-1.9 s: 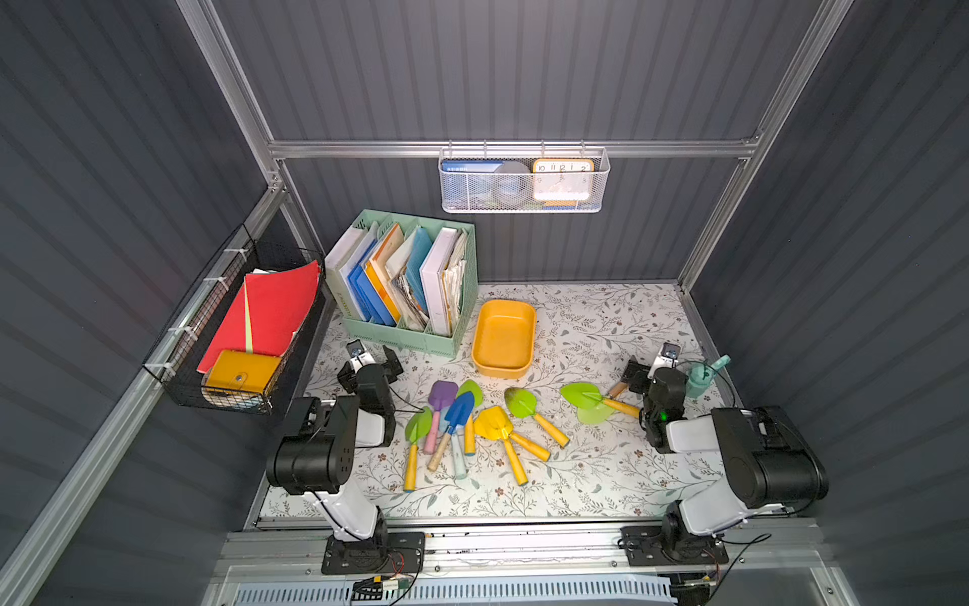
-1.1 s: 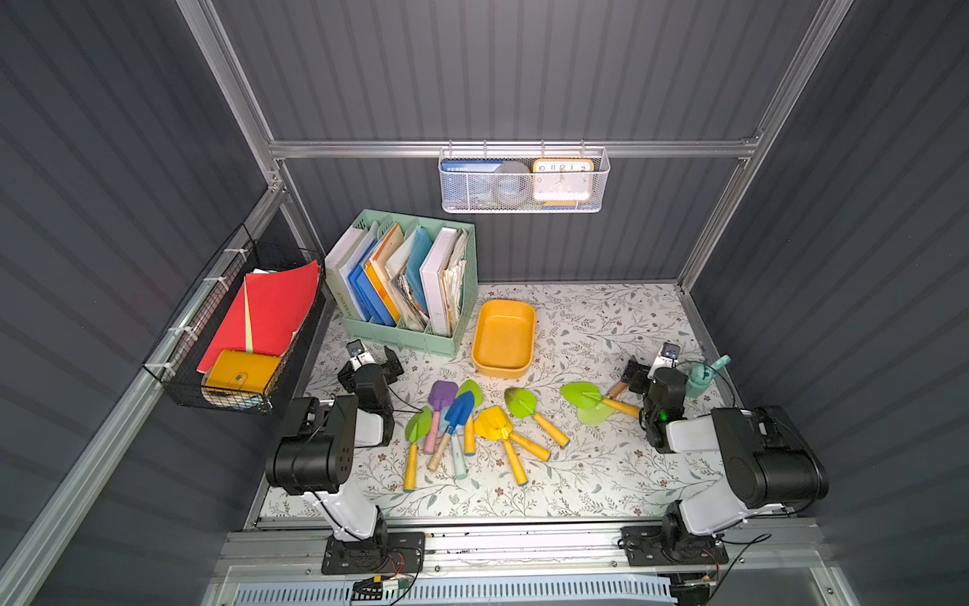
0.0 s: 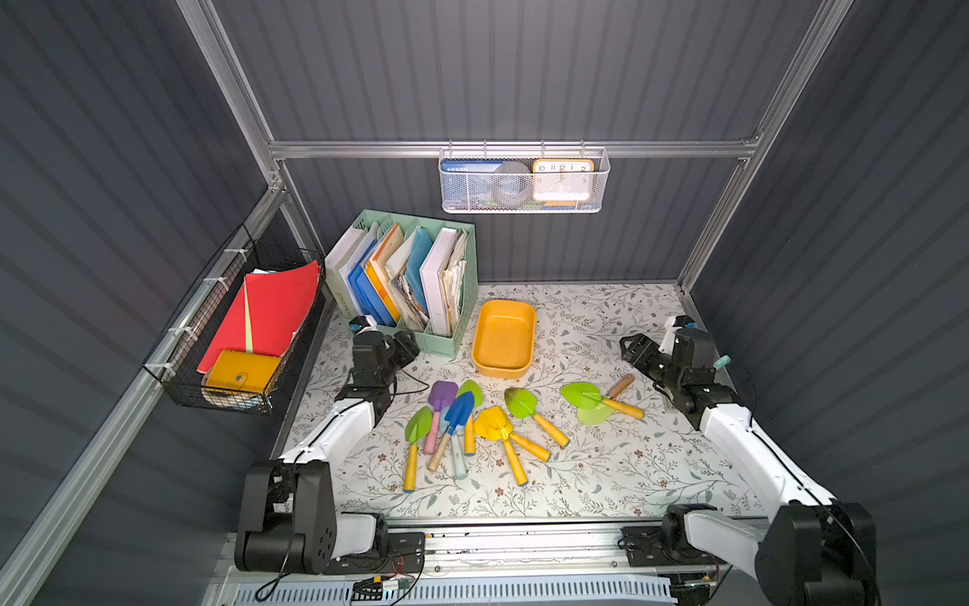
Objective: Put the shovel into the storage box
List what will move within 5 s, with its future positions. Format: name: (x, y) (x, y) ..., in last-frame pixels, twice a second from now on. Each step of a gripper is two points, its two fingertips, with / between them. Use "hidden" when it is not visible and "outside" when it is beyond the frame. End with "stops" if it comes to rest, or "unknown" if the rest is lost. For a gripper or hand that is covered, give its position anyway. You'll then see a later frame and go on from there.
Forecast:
robot's left gripper: (394, 347)/(412, 334) (454, 345)/(470, 338) (474, 349)/(490, 343) (481, 350)/(497, 345) (478, 351)/(495, 345) (477, 355)/(495, 348) (478, 357)/(495, 350) (477, 360)/(495, 353) (478, 361)/(495, 354) (477, 363)/(493, 356) (476, 349)/(492, 342)
robot's right gripper: (622, 341)/(642, 354) (605, 373)/(624, 385) (604, 393)/(626, 404) (601, 404)/(626, 412) (604, 394)/(633, 401) (592, 409)/(616, 414) (605, 395)/(635, 402) (592, 407)/(618, 414) (584, 422)/(601, 423) (585, 427)/(595, 427) (585, 427)/(593, 426)

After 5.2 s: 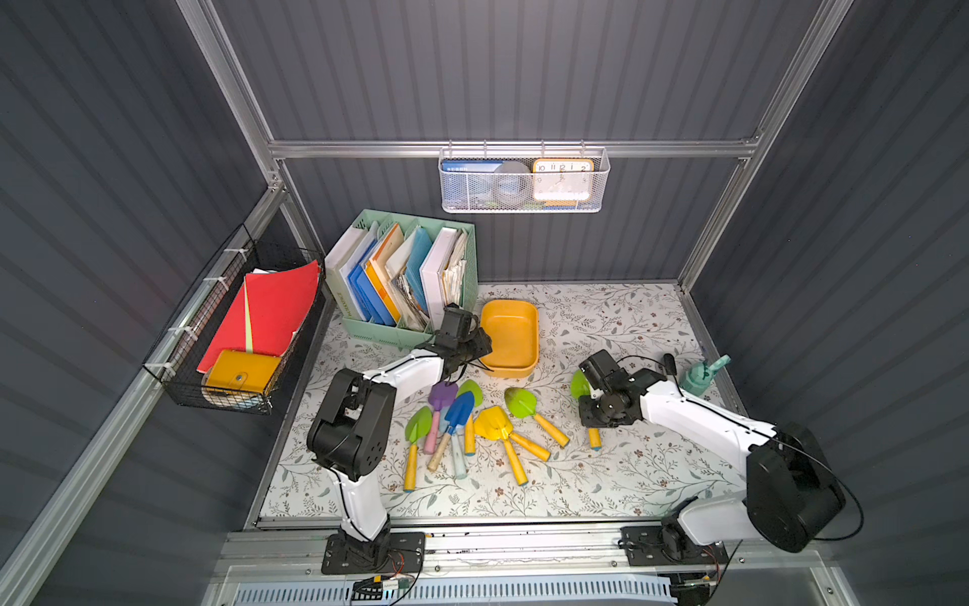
yellow storage box: (509, 338) (511, 338) (519, 339) (530, 345) stops
green shovel with yellow handle: (587, 406) (582, 386) (574, 367) (561, 345) (550, 335) (546, 341) (545, 341) (544, 343) stops
robot's left gripper: (475, 347)/(490, 340) (479, 352)/(485, 350) (492, 355)/(495, 355) (504, 358)/(512, 355) (500, 361)/(513, 357) (496, 362)/(510, 358) (493, 359)/(508, 355) (493, 359)/(508, 355) (493, 360)/(508, 355) (489, 363)/(507, 357) (480, 369)/(502, 363)
robot's right gripper: (586, 418)/(594, 418) (582, 399)/(590, 399) (572, 380)/(579, 380) (560, 355)/(567, 355) (546, 346)/(552, 347) (544, 353)/(551, 354) (544, 353)/(550, 354) (541, 357)/(547, 357) (540, 355)/(550, 356) (542, 350)/(554, 351) (547, 369)/(564, 370)

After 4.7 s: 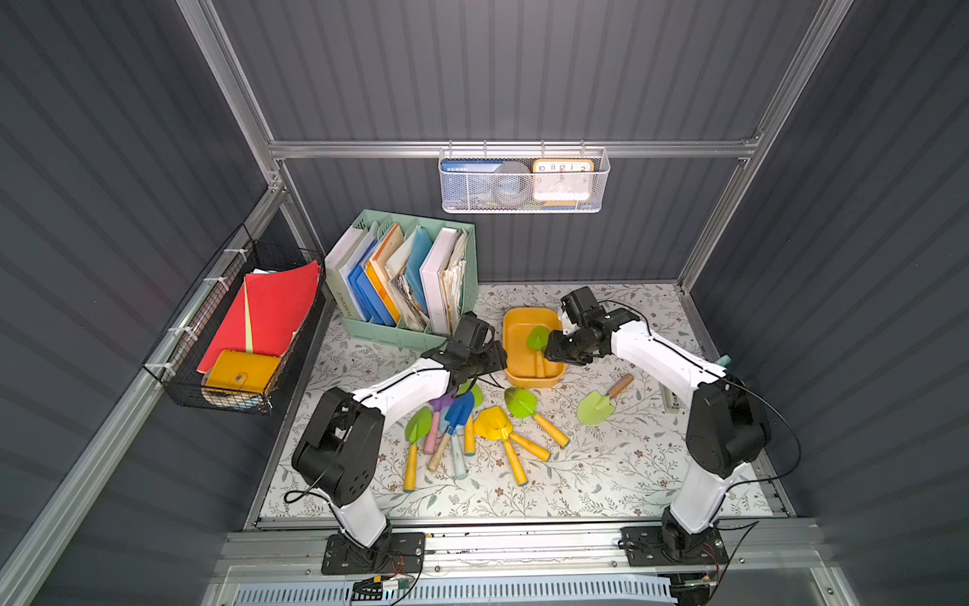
green shovel with yellow handle: (535, 415) (535, 415) (535, 415) (535, 415) (535, 415) (538, 411) (540, 408) (541, 399) (537, 365) (533, 338) (535, 341)
robot's left gripper: (486, 361)/(506, 355) (479, 375)/(500, 370) (472, 389)/(493, 384) (469, 398)/(490, 393) (470, 398)/(491, 393) (470, 400)/(491, 394) (470, 399)/(491, 393) (471, 397)/(491, 391) (477, 391)/(497, 385) stops
robot's right gripper: (544, 355)/(559, 357) (549, 377)/(567, 378) (548, 408)/(565, 407) (545, 423)/(559, 421) (539, 426)/(552, 423) (536, 427)/(547, 423) (541, 423)/(548, 419) (544, 411)/(551, 407) (534, 354)/(541, 353) (531, 346)/(538, 347) (533, 345)/(539, 345)

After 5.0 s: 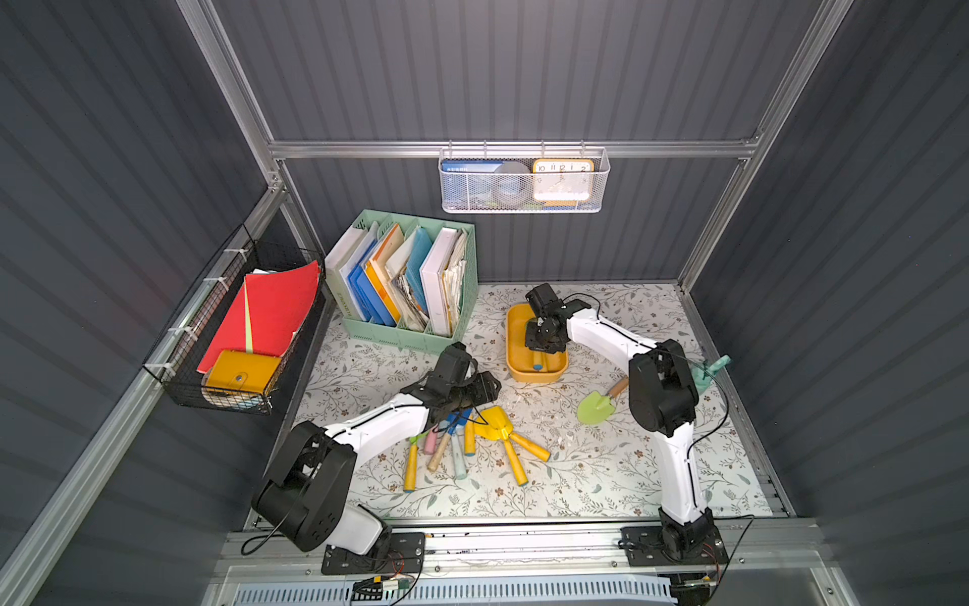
robot's left gripper: (481, 392)/(500, 385) (481, 392)/(500, 385) (482, 394)/(500, 387) (482, 393)/(501, 386) (482, 392)/(501, 385) (487, 394)/(505, 386) (489, 389)/(508, 382) (481, 395)/(499, 388) (464, 407)/(480, 400) (442, 424)/(460, 415) (438, 438)/(455, 430)
robot's right gripper: (533, 345)/(539, 345) (531, 345)/(537, 346) (530, 350)/(536, 351) (525, 348)/(537, 350) (524, 351)/(538, 352) (536, 369)/(550, 370) (553, 381)/(567, 382) (559, 391)/(574, 393) (557, 400)/(571, 402) (551, 405)/(565, 407) (549, 406)/(563, 408)

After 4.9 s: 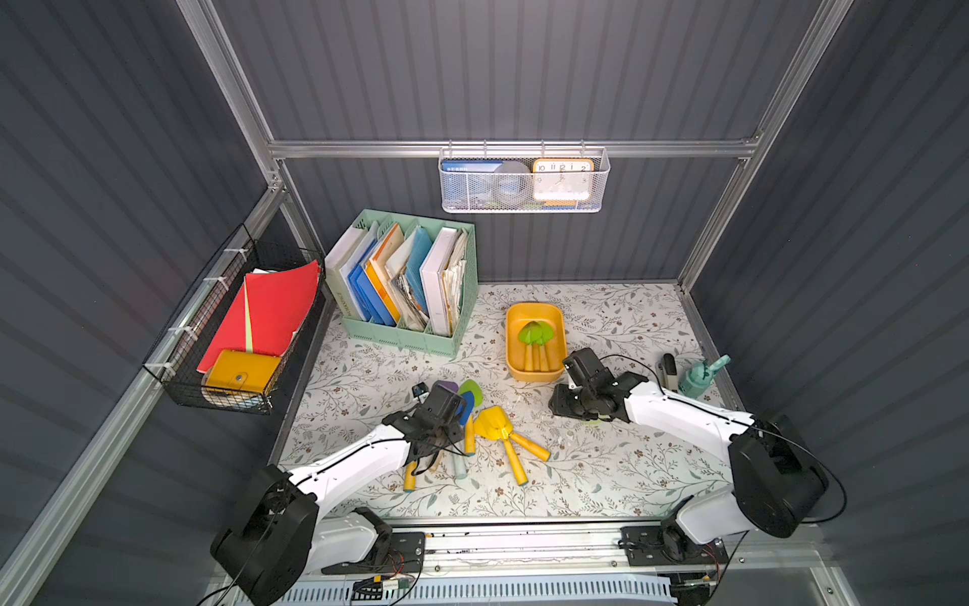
blue shovel with wooden handle: (453, 427) (452, 427) (451, 426) (456, 415) (463, 395) (489, 362) (510, 341) (525, 330) (525, 336) (522, 341) (519, 342)
robot's left gripper: (438, 436)/(456, 427) (442, 438)/(455, 432) (447, 434)/(455, 431) (453, 423)/(460, 421) (470, 398)/(476, 397) (497, 369)/(503, 368) (514, 348)/(520, 347) (524, 337)/(530, 336) (526, 342)/(531, 342) (521, 346)/(527, 346) (518, 346)/(529, 345)

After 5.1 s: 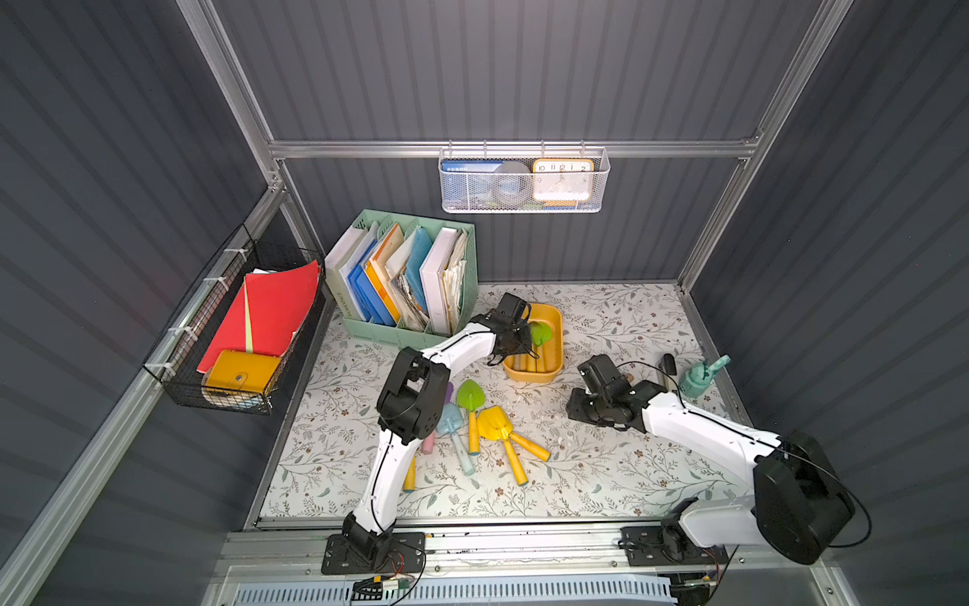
yellow shovel: (506, 441) (506, 441) (506, 441) (506, 441) (506, 441) (506, 441) (506, 441) (509, 441) (512, 432) (528, 405) (545, 358)
robot's left gripper: (518, 346)/(529, 344) (515, 338)/(529, 336) (500, 357)/(517, 354) (482, 376)/(500, 372) (465, 395)/(485, 389) (457, 408)/(479, 399) (455, 410)/(478, 401) (456, 412)/(479, 403) (458, 411)/(480, 403) (463, 407)/(485, 399) (480, 388)/(500, 381)
robot's right gripper: (567, 407)/(581, 410) (565, 404)/(580, 407) (566, 404)/(585, 406) (550, 414)/(567, 414) (525, 433)/(543, 430) (506, 446)/(524, 441) (503, 450)/(515, 447) (505, 451)/(511, 449) (507, 442)/(513, 440) (524, 419)/(531, 418) (546, 365)/(552, 366)

